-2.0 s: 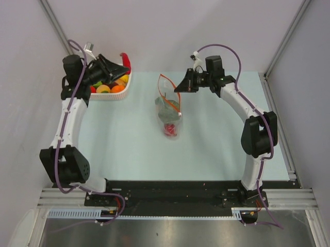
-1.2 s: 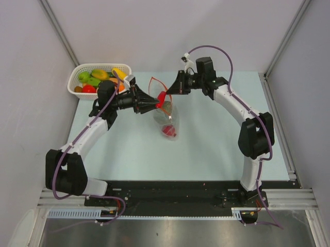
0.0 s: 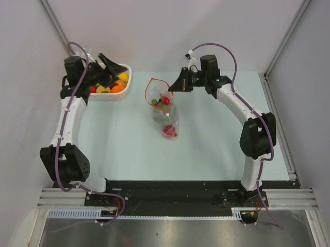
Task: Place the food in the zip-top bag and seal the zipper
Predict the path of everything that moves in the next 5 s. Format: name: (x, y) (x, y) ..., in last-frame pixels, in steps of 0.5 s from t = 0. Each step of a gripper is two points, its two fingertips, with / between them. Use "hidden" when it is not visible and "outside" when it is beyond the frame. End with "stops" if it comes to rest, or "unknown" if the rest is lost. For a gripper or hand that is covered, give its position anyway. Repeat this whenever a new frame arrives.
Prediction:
green star fruit: hidden (94, 82) (94, 82) (94, 82) (94, 82) (94, 82) (94, 82) hidden hidden hidden (106, 66)
robot's left gripper: (119, 77)/(126, 69) (86, 81)/(97, 75) (87, 81)/(96, 76) (78, 83)/(90, 78) (81, 80)/(93, 76) (81, 81)/(94, 86) (83, 74)/(93, 85) (91, 76)/(98, 87) (94, 79)/(98, 85) (91, 72)/(95, 77) (102, 56)/(108, 60)

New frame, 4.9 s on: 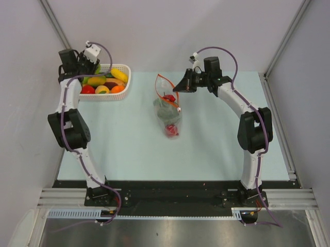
red chili pepper: (169, 98) (168, 98) (167, 99) (167, 98) (165, 99) hidden hidden hidden hidden (171, 105) hidden
green star fruit: (96, 69) (140, 58) (153, 82) (160, 97) (159, 99) hidden hidden hidden hidden (163, 111) (160, 116)
clear zip-top bag with orange zipper: (168, 107) (167, 107) (166, 107) (166, 107) (165, 108) (166, 110) (170, 111) (173, 113) (174, 116) (175, 117) (173, 118)
netted green melon: (168, 113) (167, 113) (166, 113) (166, 113) (165, 113) (167, 113) (172, 114) (175, 118) (177, 121) stops
red pomegranate: (172, 130) (171, 130) (171, 130) (171, 130) (170, 131) (176, 128) (183, 125) (185, 131) (185, 135) stops
robot's left gripper: (93, 63)/(99, 66) (136, 53)/(140, 56) (159, 79)/(162, 84) (149, 74)/(156, 91) (153, 86)/(150, 104) (158, 110)/(158, 110) (169, 119)/(169, 119) (174, 110)/(174, 110) (177, 122)/(177, 122) (173, 100)/(172, 119) (187, 106)/(185, 115)
robot's right gripper: (174, 90)/(174, 90) (170, 90)/(170, 90) (168, 91)/(168, 91) (168, 91)/(168, 91) (166, 90)/(166, 90) (163, 91)/(163, 91) (168, 89)/(174, 87) (197, 111)/(202, 104) (190, 119)/(191, 116) stops

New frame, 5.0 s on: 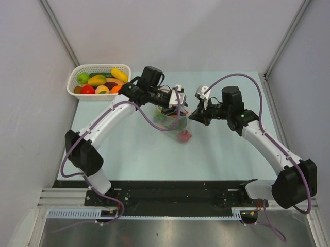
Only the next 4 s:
red chili pepper: hidden (166, 109) hidden (175, 108) (178, 106) (174, 91) (169, 117) (169, 129) (170, 131)
green star fruit: (160, 116) (161, 115) (162, 115) (167, 119) (170, 115) (168, 101) (165, 124) (166, 133) (166, 133)
clear zip-top bag with orange zipper: (173, 118) (173, 119) (175, 119) (181, 119) (182, 116) (181, 101) (180, 122) (179, 132) (179, 134)
netted green melon: (177, 122) (176, 122) (179, 122) (184, 120) (187, 118) (185, 101) (185, 120) (186, 129) (186, 131)
red pomegranate: (184, 136) (184, 136) (187, 135) (194, 133) (197, 131) (195, 111) (195, 114) (196, 120) (197, 122)
orange peach: (163, 125) (163, 125) (164, 125) (169, 128) (172, 127) (172, 110) (171, 113) (173, 118) (174, 120)
robot's left gripper: (188, 107)/(186, 115) (192, 114)/(192, 115) (184, 109)/(184, 109) (168, 103)/(168, 103) (152, 97)/(152, 97) (151, 85)/(151, 85) (151, 140)/(151, 140) (152, 150)/(151, 157) (154, 114)/(158, 132)
robot's right gripper: (189, 117)/(189, 117) (189, 117)/(189, 117) (194, 115)/(194, 115) (204, 111)/(204, 111) (208, 108)/(208, 108) (207, 91)/(207, 91) (203, 127)/(203, 127) (206, 159)/(205, 148) (201, 139)/(209, 122)

